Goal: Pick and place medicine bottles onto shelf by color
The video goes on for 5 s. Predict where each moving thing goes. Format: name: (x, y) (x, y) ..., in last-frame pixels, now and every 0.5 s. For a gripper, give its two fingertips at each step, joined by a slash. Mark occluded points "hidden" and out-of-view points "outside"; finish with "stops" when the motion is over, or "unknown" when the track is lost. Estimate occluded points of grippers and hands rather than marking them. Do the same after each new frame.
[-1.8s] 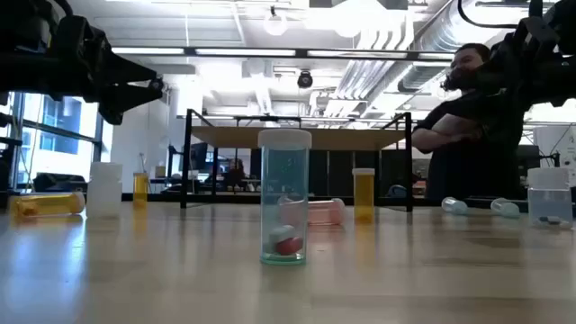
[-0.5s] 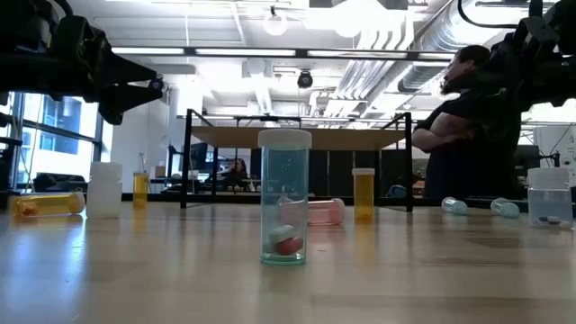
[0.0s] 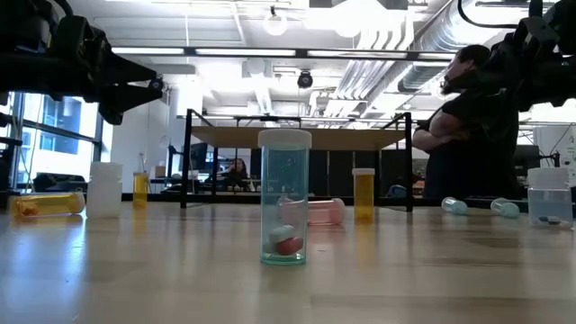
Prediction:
robot's right gripper: (448, 88)/(442, 110) (448, 88)/(442, 110) (448, 88)/(442, 110) (448, 88)/(442, 110) (448, 87)/(442, 110) (440, 72)/(438, 100) (446, 22)/(439, 51) (422, 21)/(419, 45) (397, 23)/(390, 46) (391, 47)/(379, 66) (389, 98)/(376, 111)

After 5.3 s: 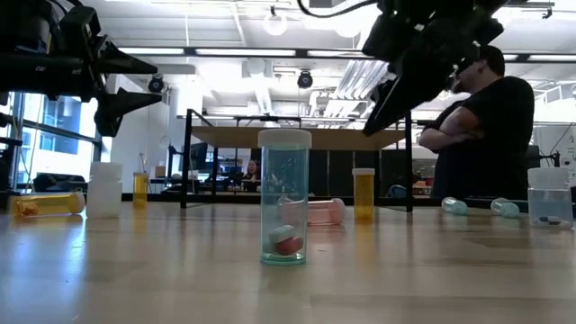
orange pill bottle: (364, 195) (364, 195) (364, 195) (364, 195) (361, 191) (337, 152) (298, 91) (323, 85) (354, 100) (365, 106) (360, 120)
robot's right gripper: (378, 127)/(366, 137) (374, 178)/(364, 182) (367, 180)/(357, 183) (364, 180)/(359, 182) (363, 179)/(361, 182) (325, 133)/(327, 139) (293, 76)/(299, 82) (317, 70)/(323, 74) (350, 93)/(356, 94) (360, 98)/(365, 100) (353, 114)/(357, 116)

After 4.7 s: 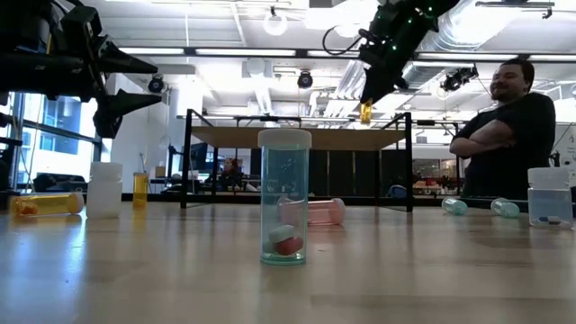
orange pill bottle: (366, 111) (356, 126) stops
robot's left gripper: (161, 99)/(158, 73) (161, 99)/(158, 73) (161, 99)/(158, 72) (161, 99)/(158, 72) (161, 94)/(158, 68) (150, 60)/(140, 35) (155, 56)/(140, 32) (152, 89)/(134, 66) (133, 135)/(116, 120) (120, 166)/(105, 158) (115, 184)/(102, 180)
robot's right gripper: (361, 104)/(365, 106) (352, 119)/(355, 121) (354, 120)/(358, 122) (351, 117)/(357, 119) (345, 90)/(353, 95) (329, 53)/(338, 60) (323, 46)/(331, 54) (326, 49)/(335, 57) stops

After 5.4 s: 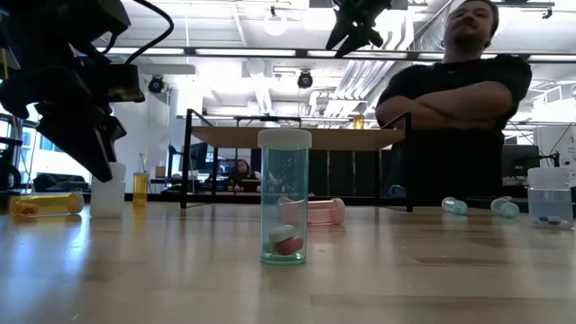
white pill bottle: (108, 190) (127, 170) (166, 118) (205, 66) (222, 76) (232, 107) (232, 119) (230, 123) stops
robot's left gripper: (114, 183)/(106, 181) (134, 161)/(128, 157) (188, 96)/(190, 90) (208, 56)/(213, 52) (221, 74)/(227, 71) (232, 106)/(238, 105) (227, 120)/(235, 118) (227, 120)/(235, 118) (225, 120)/(237, 118) (222, 87)/(233, 83) (216, 53)/(222, 43)
robot's right gripper: (327, 50)/(335, 57) (327, 50)/(335, 57) (327, 50)/(335, 57) (330, 53)/(339, 61) (330, 54)/(339, 61) (331, 54)/(340, 61) (331, 54)/(340, 61) (331, 54)/(340, 61) (331, 54)/(340, 61) (325, 46)/(333, 56) (313, 23)/(319, 36)

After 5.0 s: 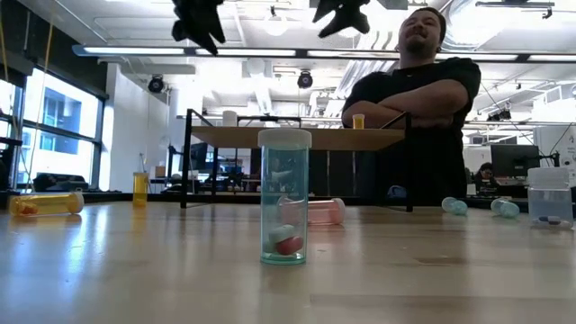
teal pill bottle: (284, 196) (284, 196) (284, 196) (284, 196) (284, 196) (284, 196) (284, 196) (284, 196) (284, 196) (285, 196) (264, 177)
robot's left gripper: (216, 53)/(222, 43) (191, 57)/(193, 41) (189, 36)/(182, 11) (179, 39)/(175, 12) (151, 64)/(152, 47) (154, 63)/(157, 49) (153, 64)/(156, 50) (153, 65)/(156, 51) stops
robot's right gripper: (313, 23)/(319, 36) outside outside outside outside/(278, 2) outside/(267, 24) (330, 66)/(265, 92) (326, 127)/(267, 141) (344, 159)/(278, 168) (327, 158)/(286, 164) (311, 156)/(286, 162)

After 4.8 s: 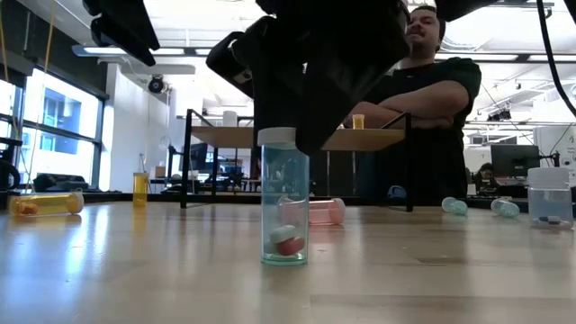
teal pill bottle: (285, 196) (231, 148) (209, 99) (213, 76) (262, 92) (300, 106) (319, 118) (323, 125) (322, 125) (322, 128) (323, 130)
robot's left gripper: (154, 65)/(157, 51) (151, 73)/(152, 64) (157, 81)/(158, 78) (153, 89)/(157, 89) (151, 91)/(158, 91) (158, 88)/(169, 86) (178, 78)/(190, 73) stops
robot's right gripper: (319, 157)/(289, 163) (251, 112)/(239, 122) (195, 59)/(200, 68) (217, 61)/(222, 66) (262, 83)/(265, 85) (313, 95)/(315, 97) (322, 103)/(323, 106) (321, 113)/(323, 115) (320, 114)/(322, 116) (322, 120)/(324, 122) (321, 121)/(325, 124)

